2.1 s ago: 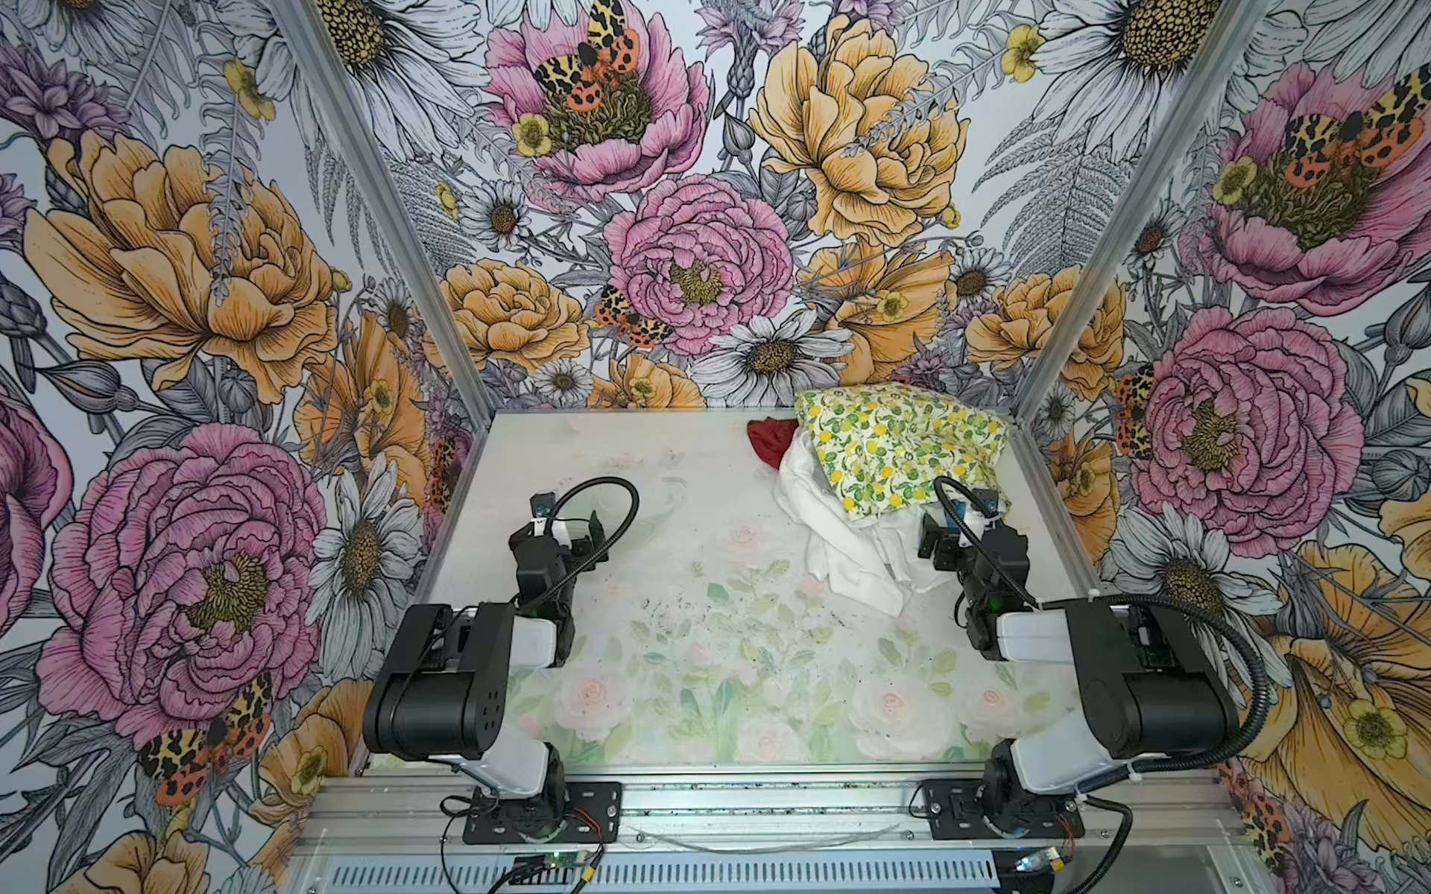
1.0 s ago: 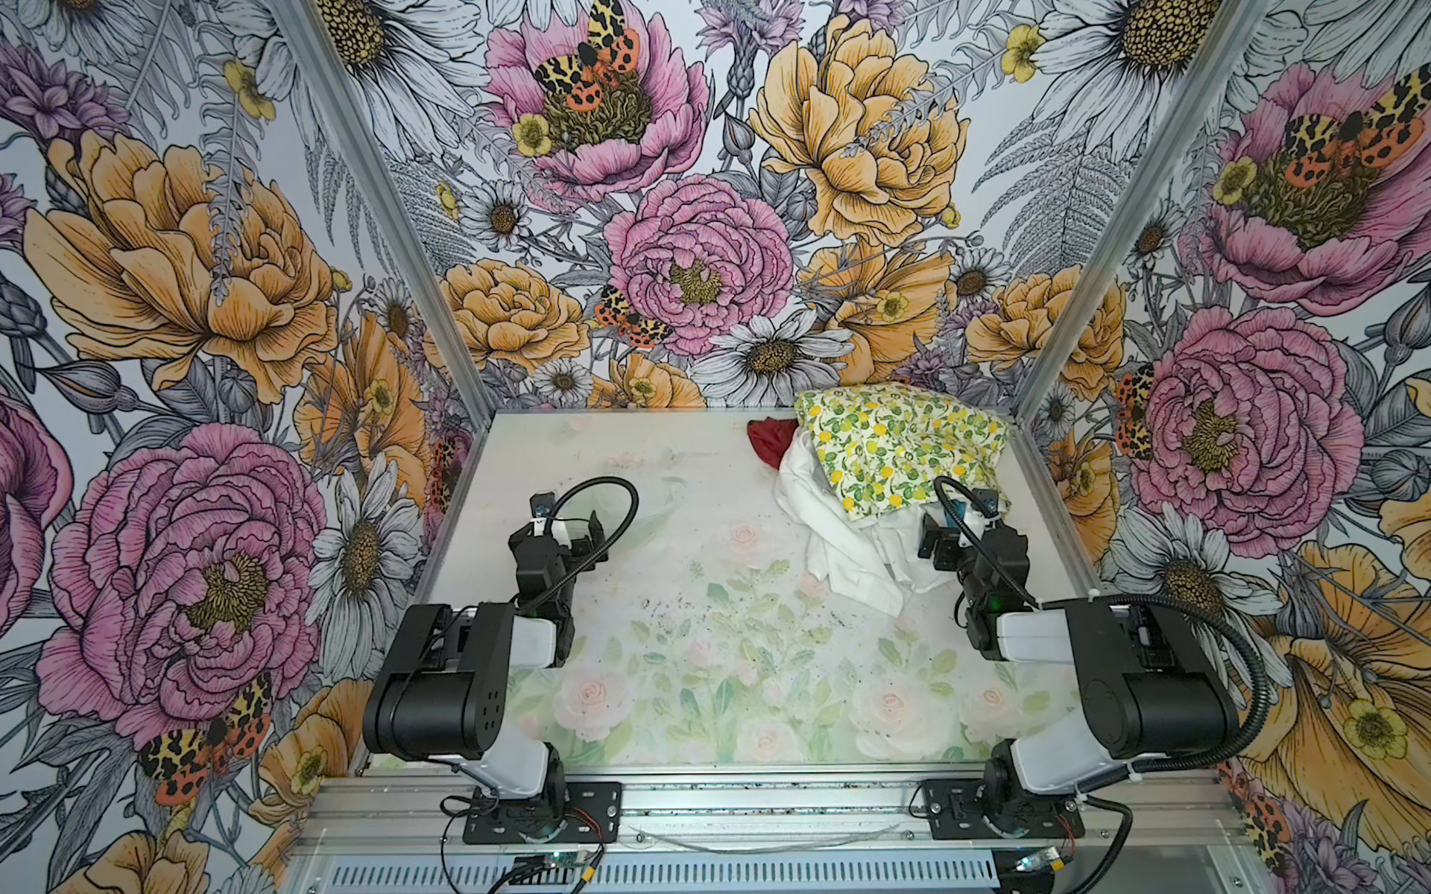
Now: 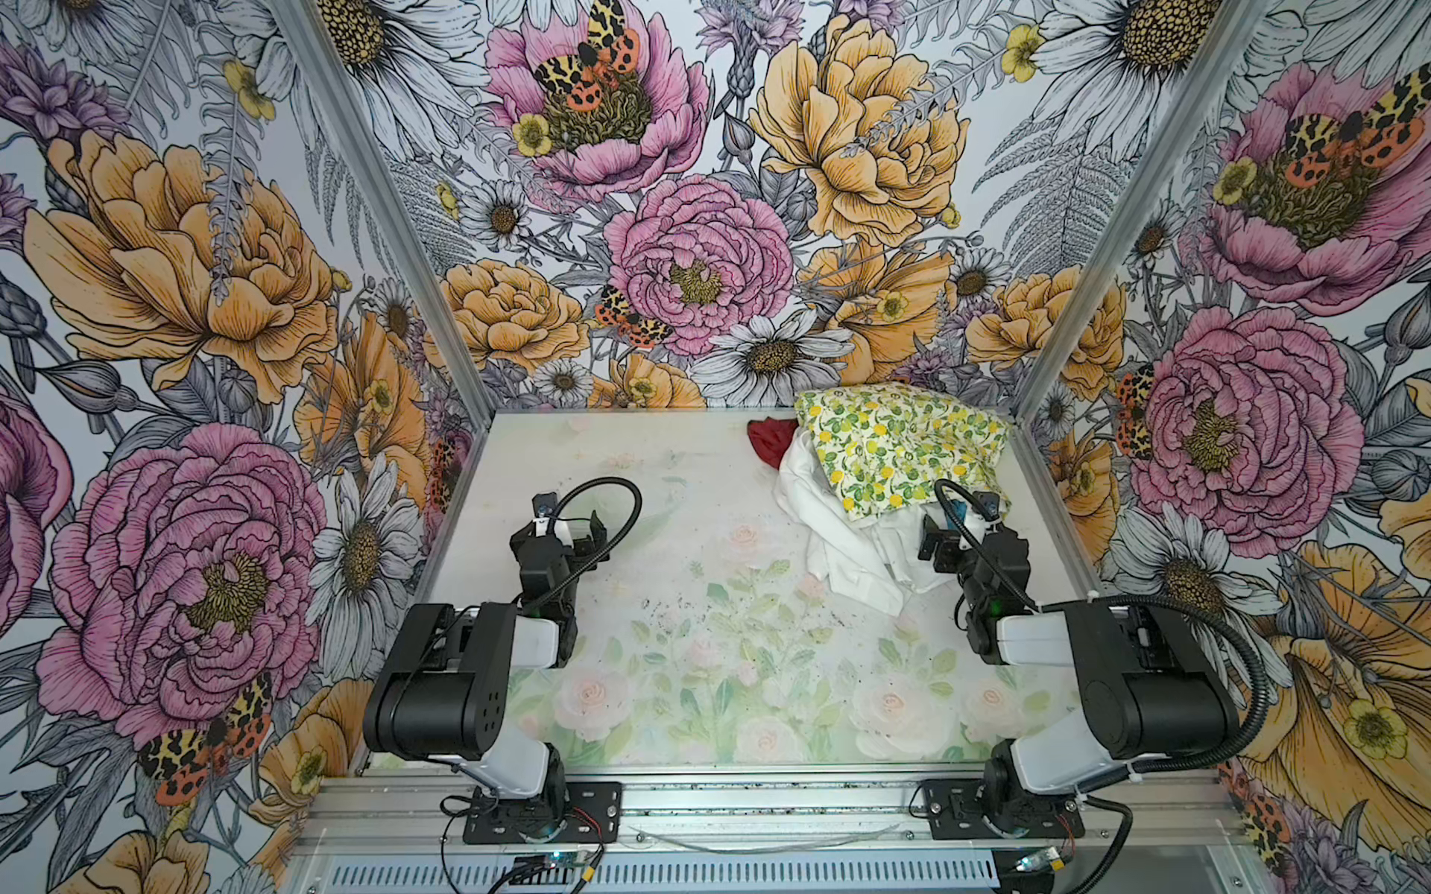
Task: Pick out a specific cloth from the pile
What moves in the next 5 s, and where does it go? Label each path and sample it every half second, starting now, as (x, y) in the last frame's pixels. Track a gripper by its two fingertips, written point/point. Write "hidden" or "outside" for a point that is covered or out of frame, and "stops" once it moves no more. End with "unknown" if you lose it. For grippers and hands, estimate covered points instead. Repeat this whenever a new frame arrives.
robot's left gripper: (539, 522)/(595, 515) (542, 520)/(599, 514) (554, 504)/(613, 502) (590, 476)/(650, 478) (632, 482)/(685, 479) (654, 492)/(699, 482) (654, 482)/(695, 469) (655, 479)/(691, 462) (659, 487)/(690, 466) (667, 488)/(698, 469) (670, 489)/(702, 471)
robot's right gripper: (928, 518)/(984, 521) (934, 519)/(991, 524) (942, 515)/(1003, 523) (945, 489)/(1011, 496) (875, 482)/(937, 476) (798, 505)/(849, 496) (772, 508)/(819, 501) (787, 498)/(829, 494) (783, 507)/(819, 504) (795, 503)/(805, 502) (802, 472)/(803, 472)

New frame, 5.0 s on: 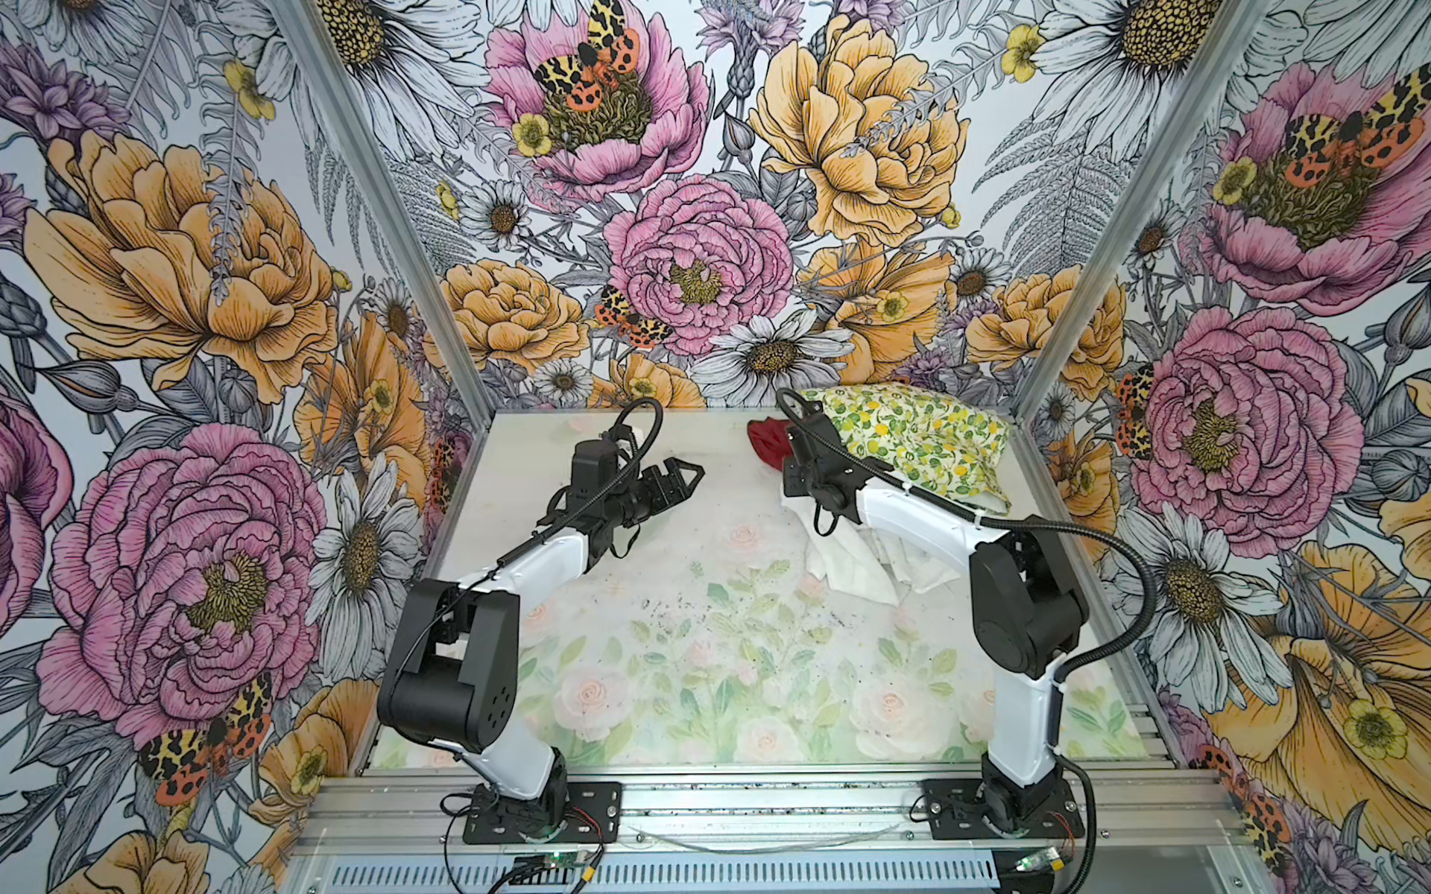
white cloth: (865, 525) (867, 507) (858, 476) (829, 459) (816, 469) (824, 473) (814, 476) (773, 472) (704, 438) (615, 436) (555, 454)
lemon print cloth: (906, 443) (923, 449) (940, 464) stops
dark red cloth: (776, 443) (780, 443) (789, 445) (789, 445) (789, 445) (791, 445) (801, 443) (818, 438) stops
robot's left gripper: (670, 489)/(703, 471) (682, 485)/(721, 475) (687, 489)/(728, 483) (688, 490)/(729, 486) (722, 494)/(763, 502) (804, 460)/(813, 462) (801, 431)/(803, 431) (783, 385)/(784, 385) (699, 330)/(701, 330) (567, 315)/(569, 314) (468, 323)/(470, 322)
robot's right gripper: (803, 466)/(804, 466) (823, 400)/(825, 400) (833, 310)/(835, 310) (813, 251)/(815, 251) (816, 302)/(818, 302) (850, 321)/(852, 321) (875, 404)/(876, 404) (858, 482)/(896, 479) (851, 499)/(900, 492) (835, 505)/(883, 496) (816, 496)/(863, 487)

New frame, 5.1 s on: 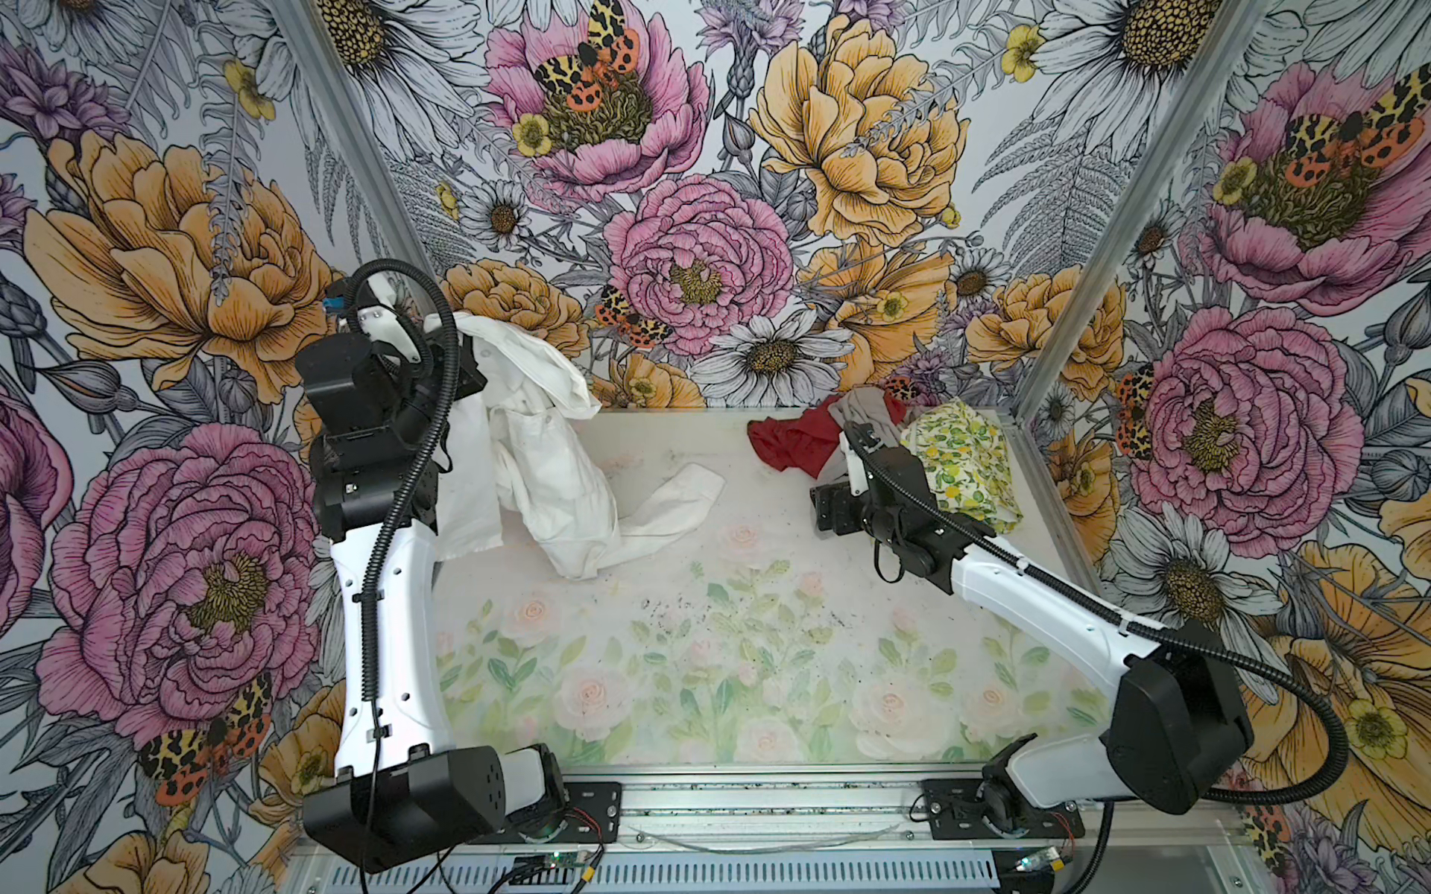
white cloth: (543, 458) (559, 458) (618, 471) (676, 513) (676, 512) (630, 503) (588, 494) stops
robot's left gripper: (464, 326)/(466, 325) (426, 315)/(428, 314) (611, 341)/(613, 341) (679, 475)/(680, 475) (675, 531)/(676, 530) (621, 521)/(622, 521) (558, 502)/(559, 501) (546, 500)/(560, 486) (539, 460)/(586, 433) (543, 468)/(597, 453) (528, 478)/(587, 466)
robot's right gripper: (812, 492)/(859, 483) (797, 476)/(844, 466) (802, 479)/(849, 471) (822, 489)/(870, 483) (824, 492)/(871, 488) (829, 493)/(876, 489) (832, 495)/(880, 491) (834, 492)/(883, 488) (851, 484)/(907, 478) (908, 480)/(972, 479) (937, 483)/(1005, 486)

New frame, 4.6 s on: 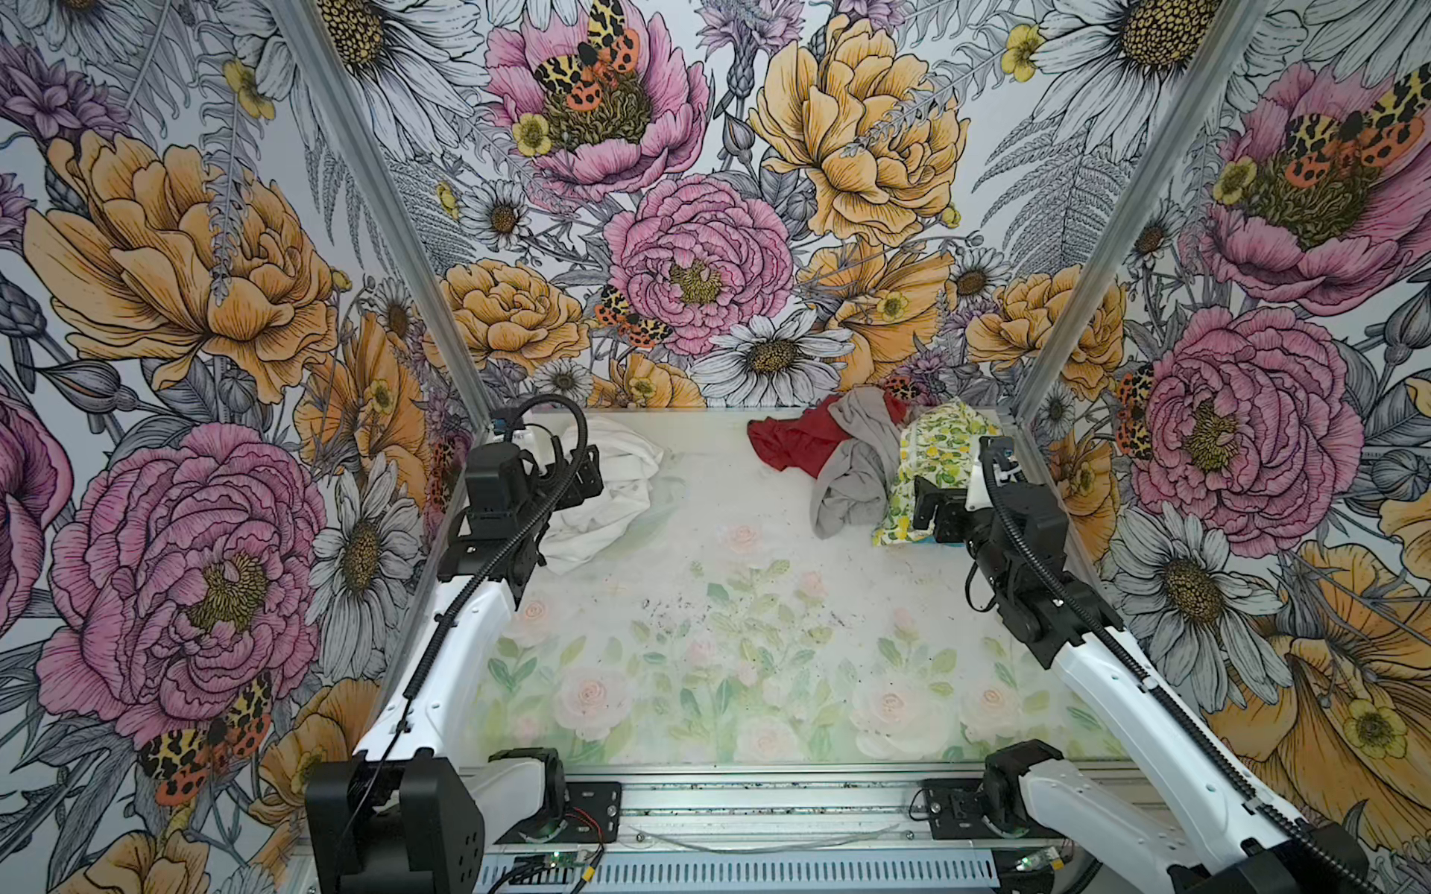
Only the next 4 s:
robot's left gripper: (540, 465)/(596, 451) (529, 488)/(587, 476) (531, 515)/(589, 503) (530, 521)/(588, 509) (510, 526)/(567, 511) (532, 525)/(587, 518) stops
robot's right gripper: (916, 479)/(982, 478) (940, 490)/(1008, 493) (945, 525)/(1010, 532) (956, 525)/(1019, 536) (939, 528)/(998, 536) (935, 523)/(993, 530) (933, 512)/(990, 516) stops

